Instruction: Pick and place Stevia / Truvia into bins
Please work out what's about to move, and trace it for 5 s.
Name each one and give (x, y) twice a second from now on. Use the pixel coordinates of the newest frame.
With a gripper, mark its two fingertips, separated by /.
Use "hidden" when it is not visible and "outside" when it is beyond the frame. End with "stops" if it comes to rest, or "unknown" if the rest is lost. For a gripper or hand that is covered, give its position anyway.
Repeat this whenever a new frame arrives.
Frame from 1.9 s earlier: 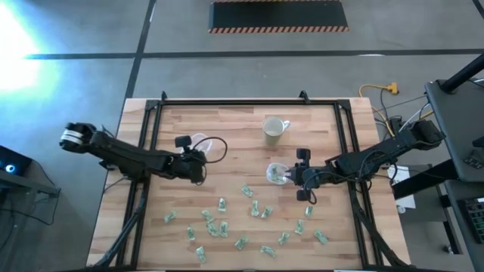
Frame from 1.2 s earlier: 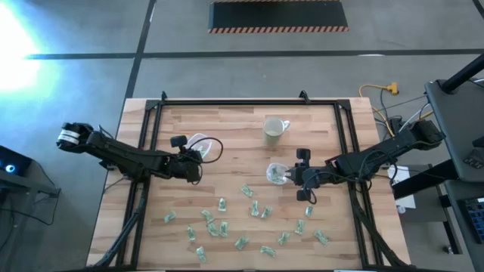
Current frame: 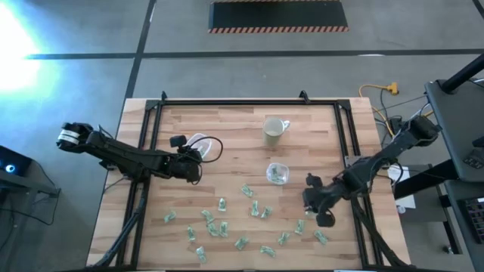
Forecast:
green sweetener packet: (309, 212) (309, 212) (309, 212) (309, 211) (309, 210) (304, 206) (290, 191) (280, 167) (280, 169) (279, 171) (278, 172)
robot's left gripper: (197, 149)/(200, 154) (197, 149)/(200, 154) (197, 149)/(200, 154) (197, 149)/(200, 154) (197, 149)/(200, 154) (198, 149)/(200, 154) (198, 149)/(200, 154) (198, 149)/(200, 155) (198, 149)/(200, 155) (198, 149)/(200, 155) (186, 162)/(189, 167)
robot's right gripper: (306, 211)/(305, 208) (310, 209)/(310, 204) (310, 209)/(311, 202) (310, 211)/(310, 204) (310, 209)/(310, 206) (304, 209)/(304, 208) (287, 178)/(288, 178) (282, 162)/(282, 161) (284, 164)/(284, 164) (283, 168)/(284, 163) (284, 171)/(285, 166)

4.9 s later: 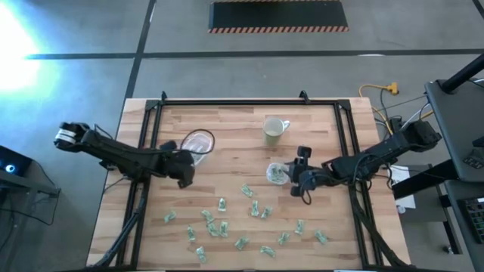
robot's left gripper: (186, 160)/(189, 165) (187, 178)/(189, 183) (177, 202)/(179, 208) (174, 213)/(176, 219) (173, 214)/(175, 220) (171, 215)/(173, 220) (177, 209)/(177, 210) (192, 176)/(192, 176) (194, 151)/(194, 151) (195, 142)/(197, 146) (197, 142)/(201, 148)
robot's right gripper: (283, 170)/(284, 165) (290, 176)/(290, 172) (292, 184)/(292, 180) (292, 184)/(292, 181) (292, 184)/(292, 181) (292, 184)/(292, 181) (292, 184)/(292, 181) (292, 184)/(292, 181) (292, 184)/(292, 181) (292, 184)/(292, 181) (295, 199)/(295, 196)

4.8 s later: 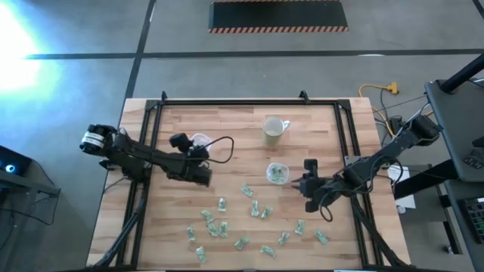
green sweetener packet: (299, 227) (299, 227) (299, 227) (299, 225) (291, 214) (279, 196) (277, 179) (278, 174) stops
robot's left gripper: (194, 141)/(198, 147) (200, 146)/(204, 153) (200, 148)/(204, 154) (200, 148)/(204, 154) (200, 148)/(204, 154) (200, 148)/(204, 155) (200, 148)/(204, 155) (200, 148)/(204, 154) (200, 148)/(204, 154) (200, 148)/(204, 154) (202, 158)/(205, 165)
robot's right gripper: (292, 186)/(292, 183) (298, 208)/(297, 205) (301, 223)/(299, 219) (300, 223)/(299, 219) (297, 218)/(297, 218) (279, 196)/(279, 196) (278, 175)/(278, 175) (281, 170)/(281, 170) (282, 167)/(282, 167) (281, 168)/(282, 166) (280, 171)/(282, 165)

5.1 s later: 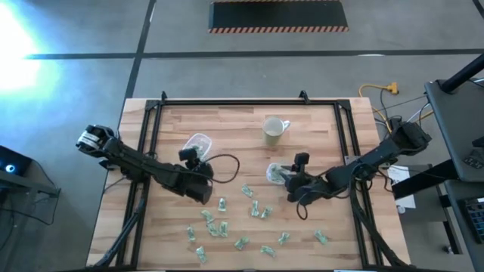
green sweetener packet: (222, 205) (222, 205) hidden hidden hidden hidden hidden hidden (199, 153) stops
robot's left gripper: (205, 163)/(208, 171) (224, 189)/(224, 198) (228, 198)/(226, 206) (227, 198)/(226, 206) (225, 197)/(225, 205) (224, 199)/(224, 201) (225, 179)/(225, 180) (199, 149)/(200, 149) (193, 149)/(194, 150) (191, 146)/(196, 152) (194, 148)/(198, 155)
robot's right gripper: (281, 173)/(282, 167) (283, 182)/(283, 178) (283, 181)/(283, 178) (283, 182)/(283, 178) (283, 182)/(283, 179) (283, 181)/(283, 179) (283, 181)/(283, 179) (283, 181)/(283, 179) (283, 181)/(283, 179) (283, 182)/(283, 180) (279, 214)/(278, 211)

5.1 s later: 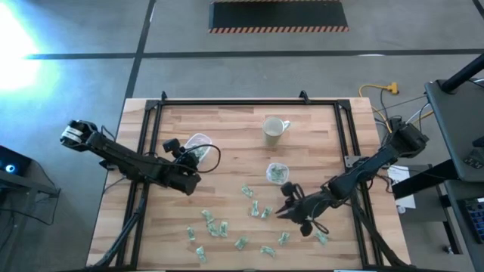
green sweetener packet: (266, 212) (266, 212) (266, 212) (266, 213) (266, 213) (266, 212) (268, 205) (272, 191) (277, 178) stops
robot's left gripper: (194, 148)/(198, 155) (194, 148)/(199, 155) (194, 148)/(199, 156) (194, 148)/(199, 156) (194, 148)/(199, 156) (194, 148)/(199, 156) (194, 148)/(199, 156) (194, 148)/(199, 156) (194, 148)/(199, 156) (194, 148)/(199, 156) (223, 171)/(223, 180)
robot's right gripper: (277, 216)/(276, 213) (269, 217)/(267, 212) (265, 221)/(262, 213) (267, 217)/(264, 210) (269, 216)/(266, 209) (268, 213)/(268, 211) (267, 211)/(267, 211) (272, 182)/(272, 182) (280, 175)/(280, 175) (280, 177)/(280, 172) (281, 192)/(280, 187)

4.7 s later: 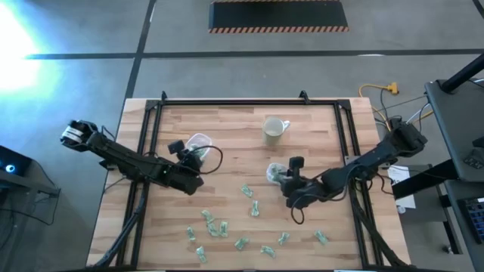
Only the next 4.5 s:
green sweetener packet: (247, 190) (247, 190) (247, 190) (247, 190) (247, 190) hidden hidden hidden hidden (197, 159)
robot's left gripper: (199, 152)/(203, 160) (230, 175)/(230, 184) (242, 178)/(241, 186) (247, 181)/(245, 189) (246, 183)/(244, 191) (244, 185)/(243, 190) (245, 185)/(245, 185) (226, 163)/(226, 163) (205, 154)/(205, 154) (194, 150)/(194, 150)
robot's right gripper: (278, 179)/(279, 174) (287, 203)/(286, 198) (296, 201)/(296, 198) stops

